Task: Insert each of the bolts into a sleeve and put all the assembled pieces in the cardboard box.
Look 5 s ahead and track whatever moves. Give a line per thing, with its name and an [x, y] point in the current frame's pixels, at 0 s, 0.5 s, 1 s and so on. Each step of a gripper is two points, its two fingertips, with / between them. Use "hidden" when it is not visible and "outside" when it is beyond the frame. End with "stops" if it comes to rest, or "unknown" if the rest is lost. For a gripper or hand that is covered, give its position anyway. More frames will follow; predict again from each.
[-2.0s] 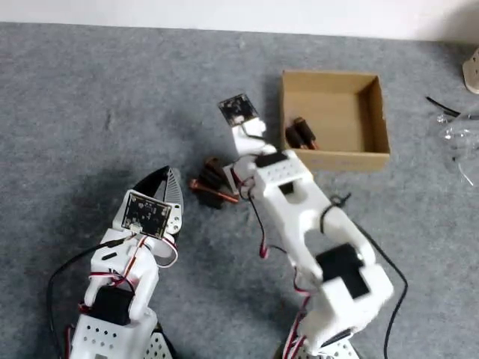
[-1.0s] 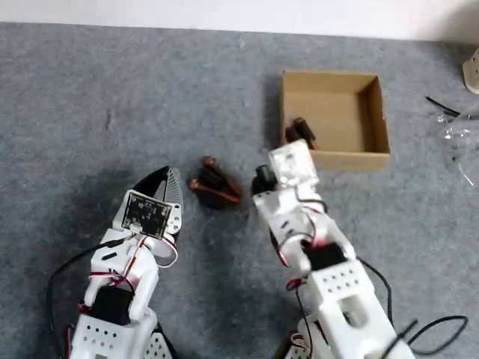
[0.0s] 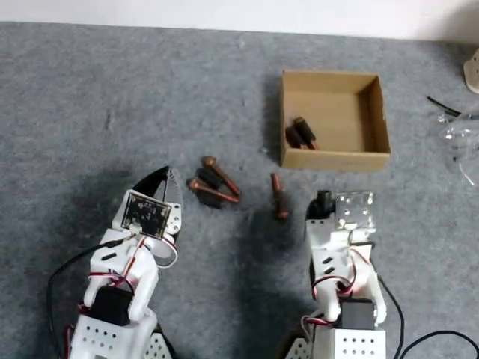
black sleeve: [324, 203] [325, 199] [339, 192] [344, 193] [344, 193] [344, 193] [344, 193] [345, 191] stops
copper bolt: [279, 197] [279, 197] [279, 197] [279, 197] [279, 197] [279, 197] [279, 197] [260, 188] [237, 178] [176, 173] [137, 204]
left gripper: [168, 166]/[172, 168] [207, 171]/[217, 171] [268, 171]/[290, 180] [266, 182]/[293, 185] [265, 187]/[292, 186] [267, 191]/[291, 191] [269, 195]/[289, 196] [251, 187]/[265, 191] [228, 175]/[235, 183] [166, 170]/[170, 179] [126, 203]/[130, 212]
right gripper: [315, 200]/[332, 199] [315, 195]/[333, 195] [330, 188]/[348, 189] [335, 188]/[352, 189] [335, 188]/[352, 189] [335, 188]/[352, 189] [335, 188]/[352, 189] [336, 186]/[353, 187] [337, 183]/[354, 185] stops

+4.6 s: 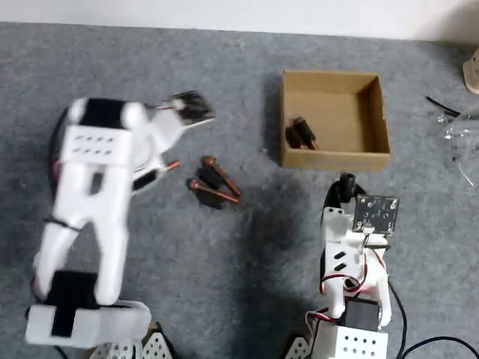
copper bolt: [153, 173] [133, 212] [127, 237] [128, 244] [128, 245] [128, 245] [128, 245] [128, 245] [128, 245] [127, 239] [125, 231]
left gripper: [142, 171]/[146, 180] [122, 211]/[126, 220] [116, 236]/[120, 244] [118, 242]/[122, 251] [110, 229]/[125, 243] [91, 191]/[122, 197] [81, 183]/[120, 164] [112, 235]/[141, 212] [124, 255]/[154, 233] [128, 252]/[147, 229] [128, 241]/[140, 229]

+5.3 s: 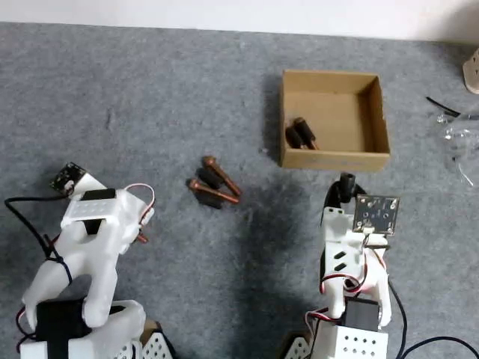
black sleeve: [347, 188] [347, 188] [346, 188] [346, 188] [330, 189] [311, 191] [266, 202] [254, 185] [239, 199] stops
copper bolt: [124, 227] [108, 200] [70, 198] [33, 197] [73, 178] [132, 155] [189, 151] [196, 153] [222, 163] stops
left gripper: [129, 235]/[135, 229] [113, 215]/[121, 209] [75, 212]/[86, 204] [37, 209]/[50, 200] [75, 187]/[88, 182] [133, 162]/[144, 160] [188, 153]/[199, 149] [197, 157]/[209, 153] [222, 171]/[235, 167] stops
right gripper: [338, 182]/[355, 184] [338, 182]/[355, 184] [337, 182]/[354, 184] [337, 182]/[354, 184] [321, 184]/[338, 184] [301, 188]/[318, 185] [255, 200]/[272, 192] [243, 184]/[260, 176] [228, 197]/[243, 187] stops

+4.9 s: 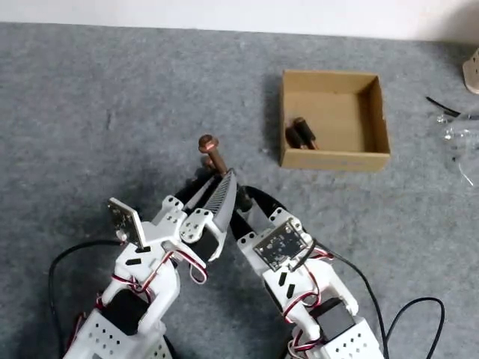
copper bolt: [220, 165] [218, 165] [217, 165] [216, 166] [220, 171] [222, 174] [222, 172] [223, 169] [226, 166] stops
left gripper: [221, 172]/[232, 169] [220, 173]/[231, 170] [219, 175]/[230, 171] [219, 175]/[229, 172] [222, 180]/[233, 177] [224, 183]/[236, 179] [224, 186]/[248, 184] [223, 189]/[260, 187] [220, 185]/[258, 183] [221, 180]/[259, 180] [228, 179]/[266, 185]

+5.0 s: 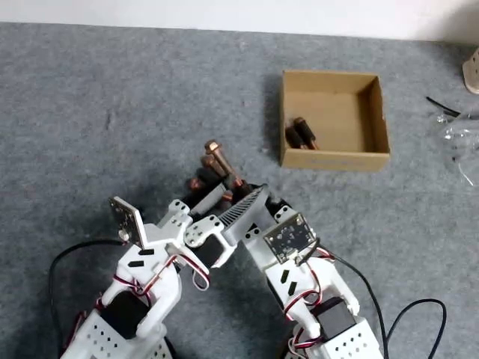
black sleeve: [246, 196] [246, 196] [247, 196] [247, 195] [248, 195] [252, 193] [255, 192] [258, 191] [267, 186] [279, 181] [288, 181]
copper bolt: [226, 166] [226, 166] [227, 166] [227, 165] [230, 166] [243, 174] [253, 186] [259, 194] [269, 190] [280, 185] [288, 184]
left gripper: [228, 179]/[266, 185] [206, 168]/[244, 170] [208, 167]/[246, 167] [216, 168]/[255, 167] [225, 165]/[264, 163] [232, 155]/[278, 154] [239, 164]/[278, 165] [230, 163]/[265, 164] [182, 154]/[211, 149] [170, 173]/[175, 174] [161, 172]/[166, 174]
right gripper: [235, 194]/[251, 184] [235, 194]/[251, 184] [236, 194]/[252, 184] [236, 194]/[253, 184] [237, 193]/[254, 184] [241, 192]/[258, 183] [245, 190]/[262, 182] [248, 189]/[265, 181] [256, 183]/[274, 175] [268, 176]/[286, 169] [276, 175]/[295, 170]

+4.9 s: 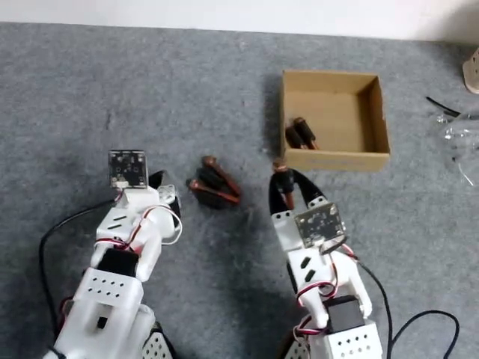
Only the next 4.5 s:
black sleeve: [284, 180] [300, 183] [299, 179] hidden hidden hidden hidden hidden hidden [318, 134]
copper bolt: [284, 184] [301, 185] [299, 181] hidden hidden hidden hidden hidden hidden [319, 136]
left gripper: [162, 171]/[168, 173] [156, 179]/[161, 181] [156, 179]/[161, 181] [156, 179]/[161, 181] [156, 179]/[161, 181] [156, 179]/[161, 181] [156, 179]/[161, 181] [151, 179]/[156, 180] [146, 179]/[151, 180] [142, 179]/[147, 179]
right gripper: [273, 175]/[291, 169] [290, 177]/[308, 173] [287, 174]/[306, 168] [304, 151]/[321, 149] [321, 129]/[336, 129] [323, 124]/[341, 125] [320, 125]/[344, 124] [280, 142]/[301, 138] [240, 160]/[258, 152] [207, 174]/[224, 164]

